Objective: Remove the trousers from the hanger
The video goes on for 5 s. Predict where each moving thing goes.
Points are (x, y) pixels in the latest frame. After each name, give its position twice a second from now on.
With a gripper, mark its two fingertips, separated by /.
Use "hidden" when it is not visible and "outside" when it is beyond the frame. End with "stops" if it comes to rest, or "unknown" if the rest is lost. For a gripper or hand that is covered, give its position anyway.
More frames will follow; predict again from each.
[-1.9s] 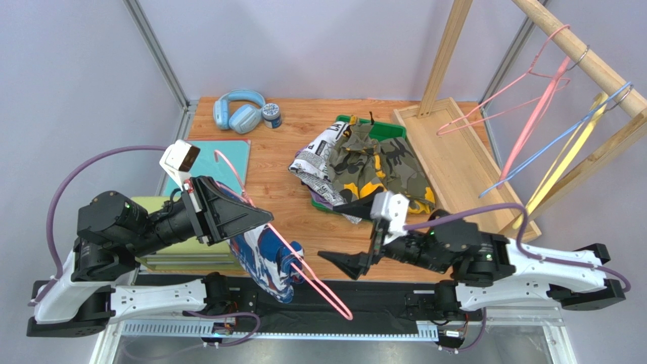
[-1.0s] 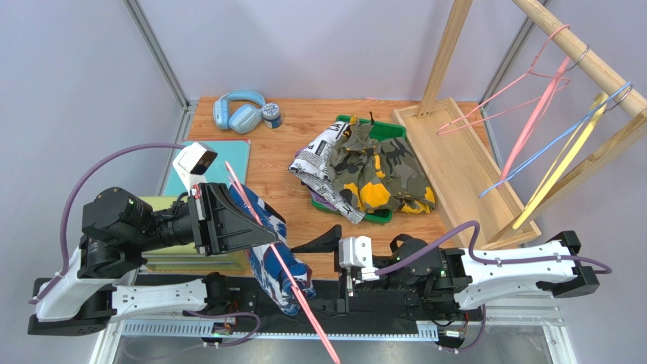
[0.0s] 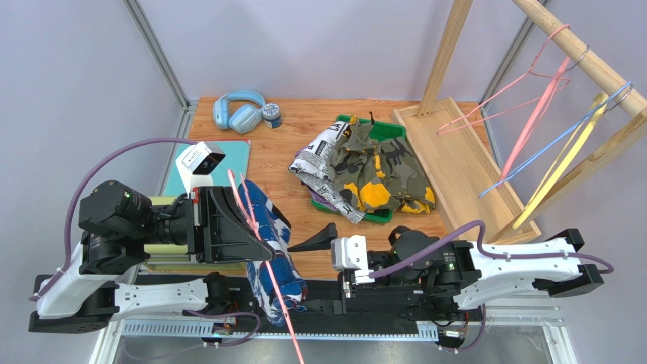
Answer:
blue patterned trousers: (271, 255) (268, 250) (261, 249) (254, 255) (245, 258) (263, 247) (280, 223) (311, 175) (345, 127) (361, 80) (374, 118)
pink wire hanger: (268, 264) (264, 263) (252, 264) (230, 270) (226, 267) (230, 254) (238, 250) (254, 252) (265, 250) (273, 249) (274, 249)
left gripper: (274, 253)/(273, 257) (270, 248)/(269, 252) (255, 250)/(254, 254) (226, 251)/(225, 255) (220, 249)/(219, 253) (227, 243)/(226, 247) (237, 243)/(236, 247) (253, 245)/(252, 249) (265, 244)/(264, 248) (277, 243)/(276, 247) (277, 243)/(276, 247)
right gripper: (287, 249)/(296, 305) (280, 251)/(288, 295) (278, 261)/(281, 276) (272, 259)/(270, 272) (261, 258)/(256, 270) (277, 225)/(271, 238) (301, 171)/(295, 184) (335, 95)/(327, 111) outside outside outside

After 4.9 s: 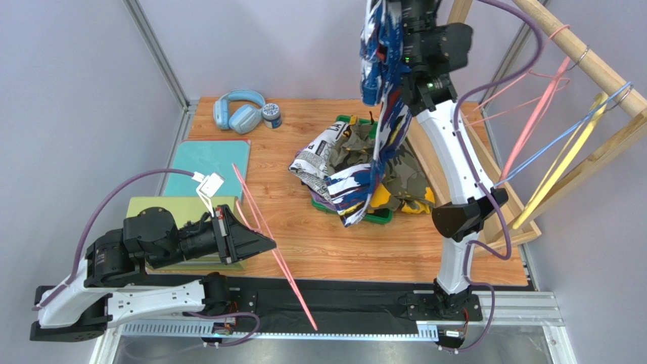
blue patterned trousers: (376, 116) (357, 136) (377, 158) (372, 179) (368, 172) (369, 172) (362, 173) (364, 170) stops
pink wire hanger: (273, 249) (280, 253) (279, 253) (284, 253) (281, 254) (280, 253) (291, 251) (297, 248) (306, 247) (308, 246) (306, 230)
left gripper: (276, 243)/(275, 247) (283, 250)/(282, 254) (281, 250)/(280, 254) (287, 249)/(286, 253) (281, 250)/(280, 254) (280, 250)/(279, 254) (294, 248)/(293, 252) (300, 246)/(299, 250) (309, 244)/(308, 248) (311, 245)/(311, 249) (303, 238)/(303, 245)
right gripper: outside (366, 63)/(364, 74) (392, 103)/(391, 115) (347, 150)/(348, 160) (320, 149)/(323, 165) (308, 148)/(314, 182) (331, 159)/(343, 194) (341, 229)/(363, 246) (330, 264)/(329, 280) (318, 280)/(316, 295) (307, 273)/(307, 280)

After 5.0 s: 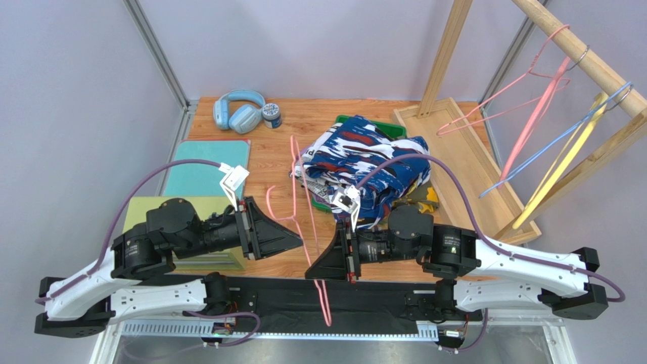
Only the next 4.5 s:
pink wire hanger: (306, 229) (346, 148) (405, 61) (450, 47) (467, 37) (485, 49) (486, 58) (489, 62) (486, 60) (475, 54)
left gripper: (302, 238)/(302, 245) (264, 235)/(267, 243) (252, 244)/(254, 251) (249, 248)/(251, 255) (247, 250)/(250, 257) (247, 250)/(250, 257) (253, 252)/(256, 259) (261, 254)/(265, 260) (278, 255)/(282, 262) (312, 274)/(306, 287)
right gripper: (306, 272)/(306, 278) (311, 174)/(313, 179) (353, 70)/(354, 79) (393, 42)/(394, 50) (413, 24)/(414, 32) (429, 29)/(431, 39) (417, 31)/(412, 51) (391, 66)/(370, 95) (316, 198)/(328, 217) (352, 255)/(349, 276)

